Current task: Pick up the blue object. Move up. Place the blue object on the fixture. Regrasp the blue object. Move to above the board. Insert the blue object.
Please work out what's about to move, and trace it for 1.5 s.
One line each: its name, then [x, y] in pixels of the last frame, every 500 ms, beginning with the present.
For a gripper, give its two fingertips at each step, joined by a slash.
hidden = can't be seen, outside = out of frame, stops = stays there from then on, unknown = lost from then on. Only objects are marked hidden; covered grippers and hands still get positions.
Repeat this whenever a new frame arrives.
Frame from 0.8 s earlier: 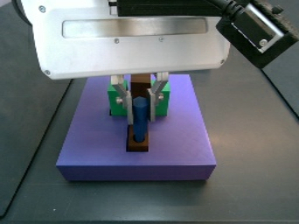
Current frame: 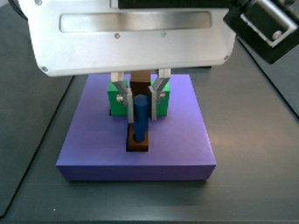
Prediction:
blue peg: [141, 117] [142, 111] [141, 114] [140, 122]
gripper: [155, 115]/[128, 118] [157, 103]/[128, 106] [155, 111]/[127, 115] [155, 121]/[128, 124]

